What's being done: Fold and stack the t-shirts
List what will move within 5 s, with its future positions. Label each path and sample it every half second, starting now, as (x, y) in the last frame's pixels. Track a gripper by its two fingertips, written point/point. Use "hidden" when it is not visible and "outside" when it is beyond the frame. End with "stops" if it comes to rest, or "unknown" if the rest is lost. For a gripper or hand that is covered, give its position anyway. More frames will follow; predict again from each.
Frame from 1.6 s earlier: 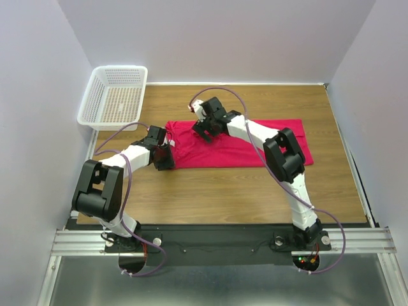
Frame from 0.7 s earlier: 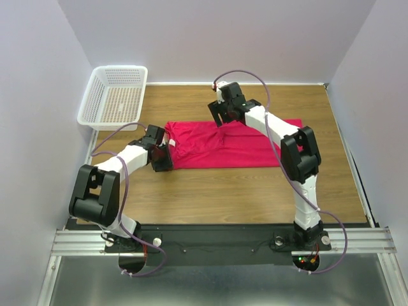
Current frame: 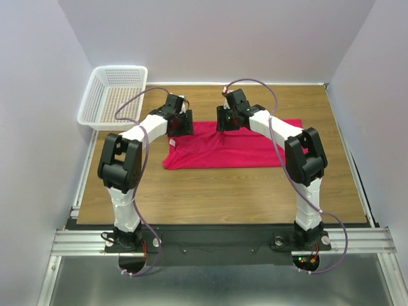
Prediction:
robot's left gripper: (181, 135)/(193, 134) (188, 128)/(199, 128) (193, 131)/(198, 131) (194, 130)/(195, 130) (196, 132)/(200, 132) (193, 131)/(198, 132) (195, 128)/(196, 129) (195, 129)/(196, 129) (195, 128)/(195, 128) (193, 126)/(193, 126) (185, 121)/(195, 122)
robot's right gripper: (216, 130)/(224, 129) (218, 133)/(224, 133) (220, 136)/(221, 136) (221, 136)/(221, 136) (221, 136)/(221, 136) (221, 136)/(221, 136) (221, 136)/(221, 136) (221, 135)/(221, 135) (221, 135)/(221, 135) (225, 132)/(225, 132) (223, 131)/(229, 131)

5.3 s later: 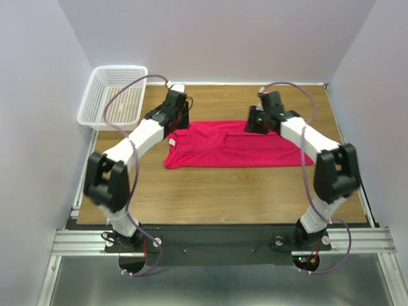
red t-shirt: (238, 144) (238, 144) (237, 144) (237, 144) (230, 150) (219, 159) (212, 160) (210, 157) (210, 157) (210, 156) (208, 154)
robot's left gripper: (176, 124)/(185, 124) (177, 162)/(181, 162) (171, 160)/(174, 159) (183, 145)/(187, 145) (187, 143)/(191, 143) (185, 120)/(190, 120) (180, 109)/(191, 109) (167, 95)/(180, 93) (183, 135)/(194, 135) (188, 130)/(198, 130) (189, 123)/(202, 125)
robot's right gripper: (245, 130)/(252, 131) (292, 148)/(297, 152) (291, 157)/(296, 160) (291, 151)/(296, 155) (280, 160)/(286, 163) (219, 202)/(230, 202) (189, 192)/(201, 190) (228, 160)/(232, 159) (234, 173)/(236, 172) (231, 178)/(234, 178) (220, 173)/(223, 173)

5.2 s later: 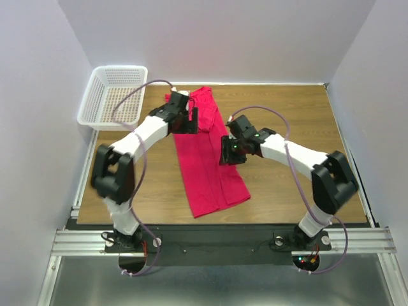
red t-shirt: (207, 154) (207, 154) (207, 154) (207, 154) (207, 154) (207, 154) (207, 154) (207, 154) (206, 148) (204, 138) (204, 135)
robot's left gripper: (174, 131)/(193, 131) (183, 187)/(195, 183) (187, 214)/(197, 212) (187, 214)/(197, 212) (192, 216)/(198, 215) (197, 215)/(198, 215) (197, 215)/(197, 215) (195, 216)/(195, 216) (193, 196)/(193, 196) (183, 162)/(183, 162) (178, 149)/(178, 149)
robot's right gripper: (220, 164)/(228, 164) (238, 181)/(248, 182) (242, 187)/(252, 188) (242, 187)/(252, 188) (243, 190)/(253, 191) (244, 196)/(252, 197) (242, 197)/(246, 197) (250, 203)/(250, 203) (242, 176)/(242, 176) (233, 147)/(233, 147) (231, 138)/(231, 138)

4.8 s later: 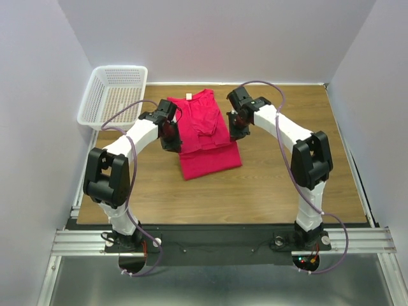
robot's left gripper: (180, 151)/(180, 151) (178, 151)/(178, 151) (178, 148)/(178, 148) (177, 145)/(177, 145) (169, 145)/(183, 141) (142, 141)/(162, 135) (124, 149)/(145, 142) (125, 149)/(146, 141) (127, 148)/(148, 141) (170, 151)/(189, 152) (173, 145)/(191, 153)
robot's right gripper: (233, 140)/(233, 140) (230, 141)/(230, 141) (231, 141)/(231, 141) (229, 139)/(232, 139) (223, 133)/(236, 133) (218, 146)/(236, 142) (214, 147)/(232, 141) (215, 142)/(232, 137) (209, 128)/(227, 123) (225, 131)/(244, 128) (234, 147)/(253, 144)

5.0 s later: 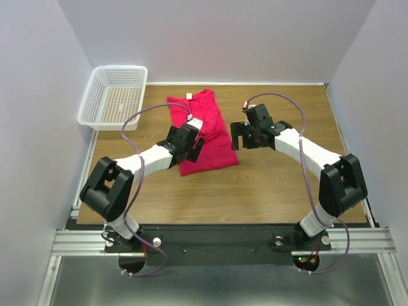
robot's left gripper: (173, 146)/(191, 153) (174, 140)/(191, 149) (173, 136)/(189, 144) (168, 125)/(184, 131) (174, 128)/(190, 128) (191, 162)/(191, 162) (185, 169)/(185, 169) (178, 163)/(181, 162) (181, 146)/(183, 145) (175, 141)/(177, 141) (178, 148)/(186, 146)
robot's right gripper: (233, 146)/(253, 144) (235, 145)/(254, 143) (235, 144)/(254, 143) (234, 145)/(253, 143) (225, 142)/(234, 143) (224, 152)/(224, 152) (232, 162)/(232, 162) (233, 148)/(233, 148) (220, 129)/(220, 129) (225, 133)/(225, 133) (226, 131)/(229, 132)

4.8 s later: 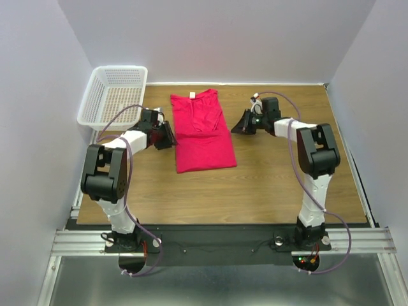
red t-shirt: (202, 133) (202, 133) (204, 135) (210, 146) stops
robot's left gripper: (172, 146)/(178, 143) (185, 158)/(192, 156) (186, 172)/(191, 171) (176, 176)/(186, 173) (180, 194)/(188, 192) (183, 188)/(190, 186) (183, 187)/(189, 185) (187, 187)/(188, 187) (191, 187)/(191, 187) stops
robot's right gripper: (230, 132)/(230, 132) (216, 148)/(221, 148) (225, 165)/(230, 166) (232, 168)/(246, 170) (242, 175)/(259, 177) (243, 177)/(261, 180) (243, 177)/(260, 180) (242, 179)/(259, 182) (241, 182)/(256, 184) (241, 177)/(247, 178) (243, 178)/(248, 179)

